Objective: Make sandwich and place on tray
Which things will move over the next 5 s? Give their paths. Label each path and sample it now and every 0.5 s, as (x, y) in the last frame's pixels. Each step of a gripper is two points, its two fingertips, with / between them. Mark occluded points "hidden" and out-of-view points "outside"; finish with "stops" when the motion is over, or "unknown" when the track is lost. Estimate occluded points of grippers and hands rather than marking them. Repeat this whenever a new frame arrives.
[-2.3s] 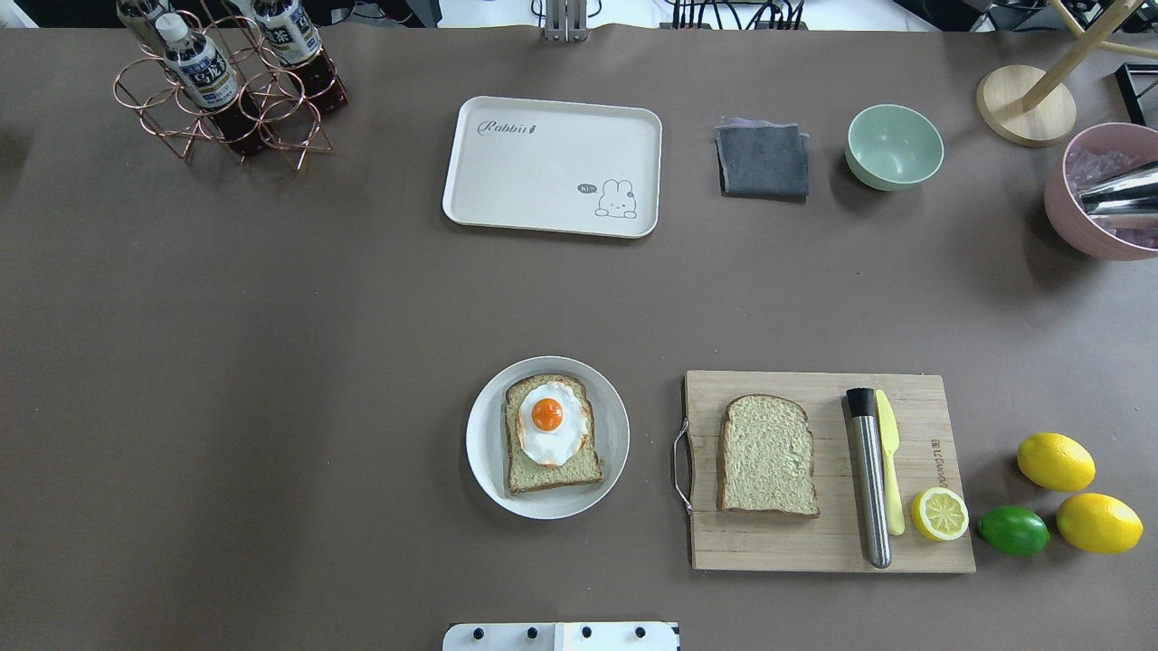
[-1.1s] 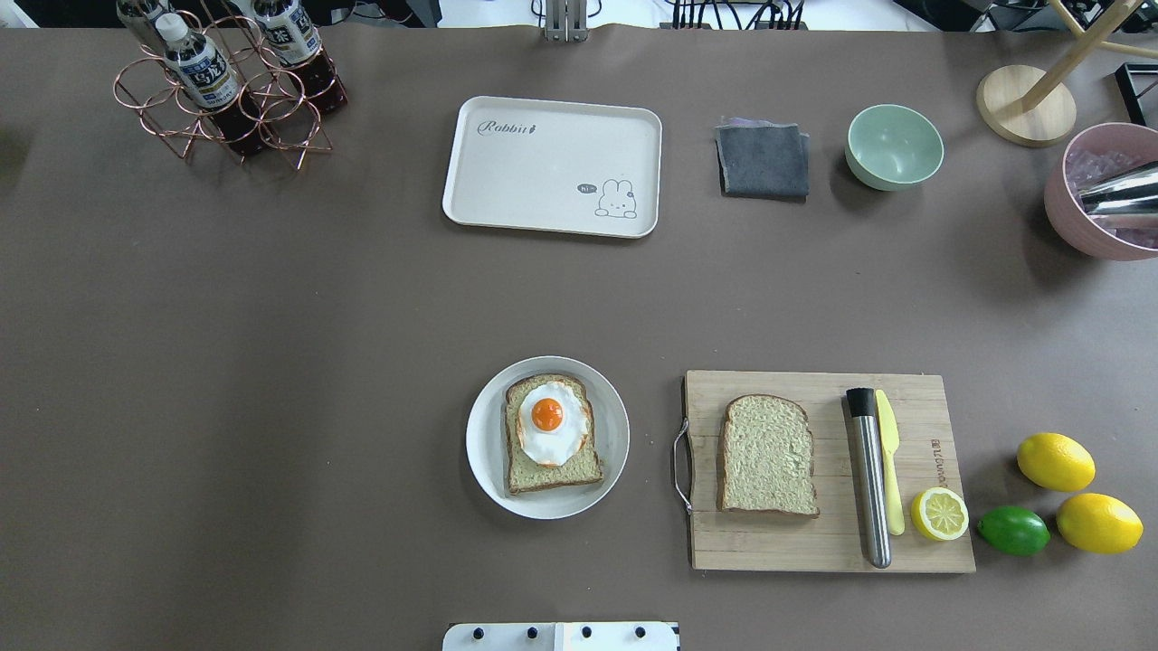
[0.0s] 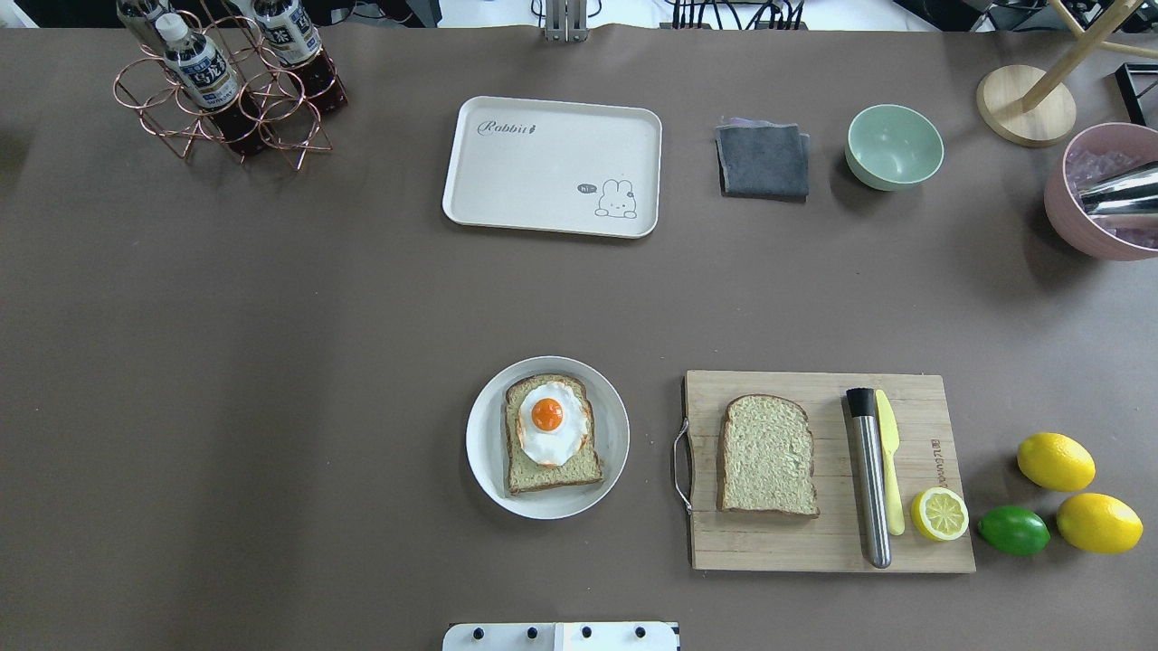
robot's right gripper: outside outside outside outside (1109, 343)/outside (1047, 355)/(1112, 360) (1023, 368)/(1089, 370) (948, 384)/(1014, 391) (859, 403)/(922, 411) (819, 426)/(880, 434) (784, 451)/(838, 458)

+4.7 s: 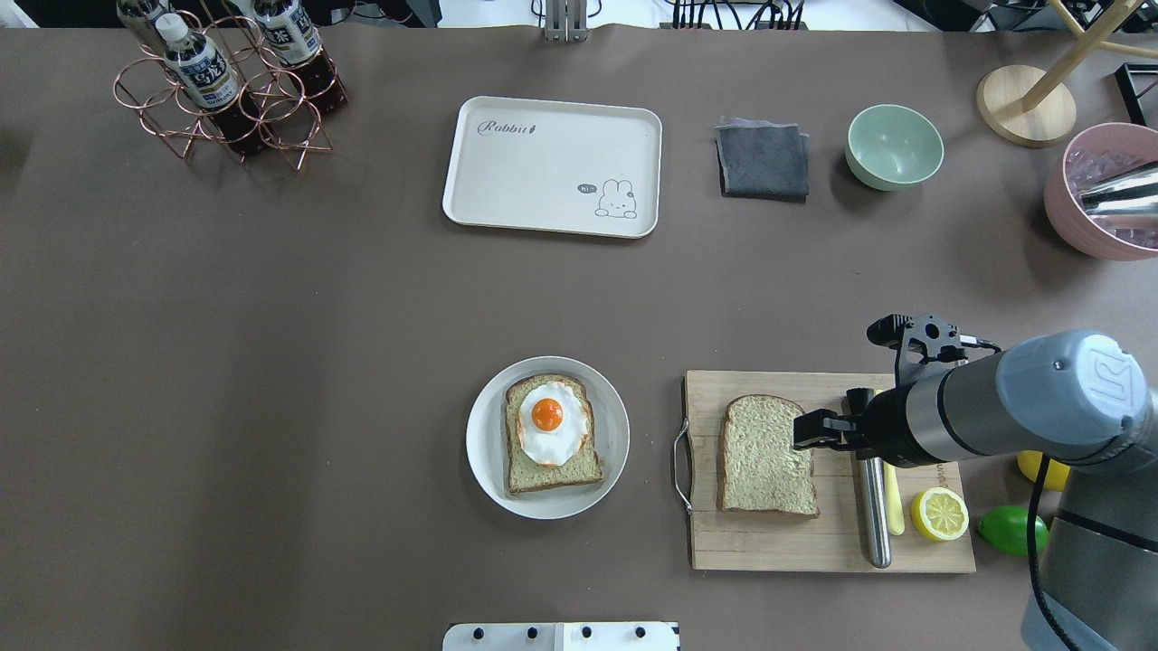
plain bread slice: (767, 456) (767, 456) (767, 456) (767, 456) (749, 446) (722, 431) (665, 419) (602, 420) (557, 427) (542, 427) (541, 427)
robot's right gripper: (797, 440)/(856, 449) (779, 454)/(832, 461) (782, 458)/(829, 464) (792, 461)/(815, 465) (793, 460)/(797, 461) (762, 436)/(766, 437) (703, 421)/(705, 422) (624, 431)/(626, 432) (587, 431)/(590, 431) stops

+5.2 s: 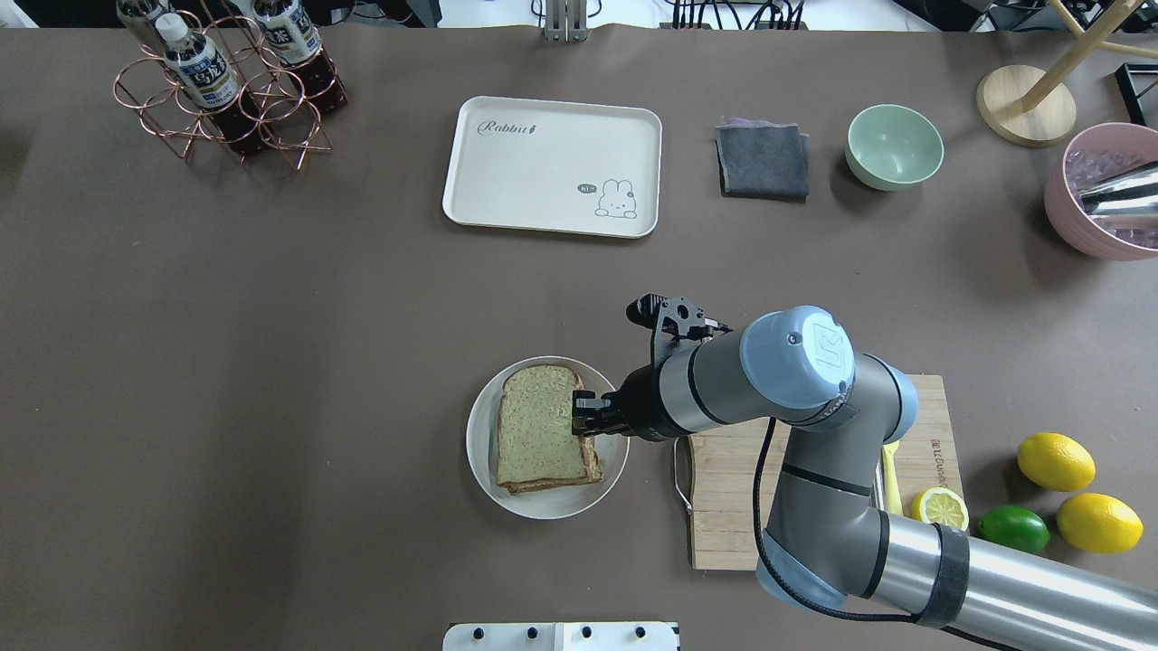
plain bread slice: (541, 427) (545, 427) (545, 427) (545, 427) (545, 427) (545, 427) (545, 427) (546, 427) (547, 428) (548, 428) (552, 401)
round white plate: (548, 438) (548, 438) (548, 438) (548, 438) (548, 438) (548, 438) (548, 438) (549, 438) (551, 439) (552, 439) (555, 412)
bread slice with egg: (552, 436) (552, 436) (552, 436) (552, 436) (552, 436) (552, 436) (552, 436) (552, 436) (553, 436) (554, 436) (558, 411)
robot's left gripper: outside outside outside (74, 302)/(141, 291) (273, 321)/(333, 310) (358, 383)/(425, 371) (417, 409)/(468, 402) (445, 432)/(481, 428) (458, 446)/(487, 443) (474, 446)/(476, 445) (482, 421)/(483, 420)
robot's right gripper: (581, 426)/(585, 426) (566, 418)/(611, 426) (619, 365)/(678, 380) (734, 318)/(791, 335) (860, 319)/(916, 329) (949, 337)/(1005, 344) (994, 357)/(1051, 362) (1010, 363)/(1067, 367) (1016, 367)/(1073, 371) stops

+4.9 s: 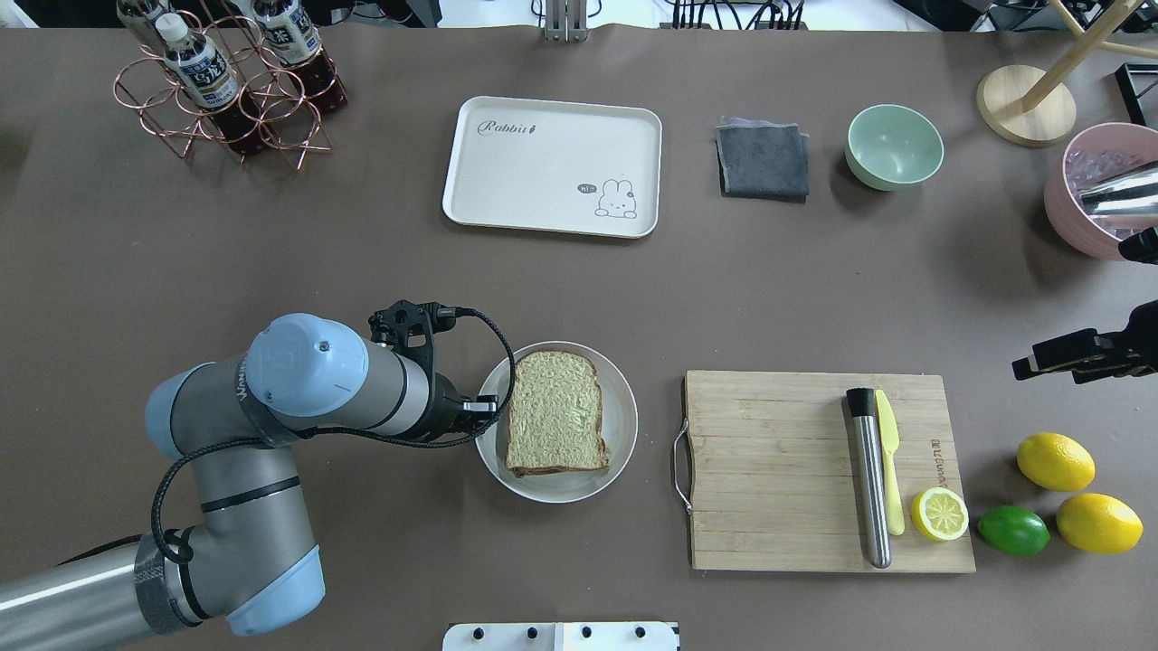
plain bread slice: (554, 411) (548, 373) (548, 300) (550, 252) (553, 209) (555, 165) (554, 151) stops
round white plate: (555, 421) (553, 384) (552, 313) (553, 265) (554, 221) (555, 178) (553, 165) stops
bread slice with egg: (559, 420) (555, 384) (555, 311) (557, 263) (559, 219) (561, 176) (559, 162) stops
robot's left gripper: (480, 427)/(482, 427) (481, 400)/(482, 400) (479, 328)/(480, 328) (463, 247)/(464, 246) (478, 199)/(480, 199) (490, 183)/(492, 182) (489, 175)/(490, 174) (486, 166)/(487, 166) (473, 160)/(511, 154) (424, 156)/(483, 145) (265, 179)/(330, 175)
robot's right gripper: (1017, 372)/(1075, 375) (1019, 371)/(1077, 374) (1020, 370)/(1078, 373) (1018, 370)/(1076, 374) (1018, 369)/(1077, 372) (1016, 367)/(1074, 370) (1016, 365)/(1074, 368) (1017, 362)/(1076, 365) (1016, 362)/(1075, 366) (1019, 361)/(1077, 365) (1048, 351)/(1107, 353)

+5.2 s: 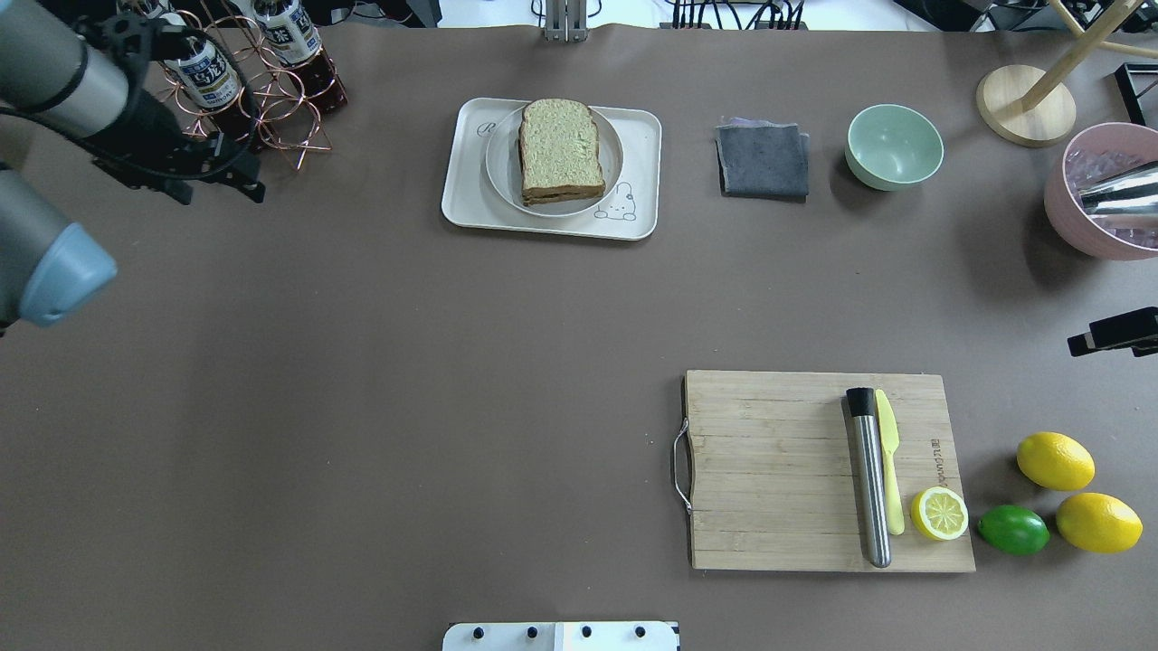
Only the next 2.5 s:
robot's left gripper: (186, 200)/(254, 199) outside/(2, 268) outside outside outside outside
robot's right gripper: (1079, 348)/(1140, 348) outside outside outside outside outside

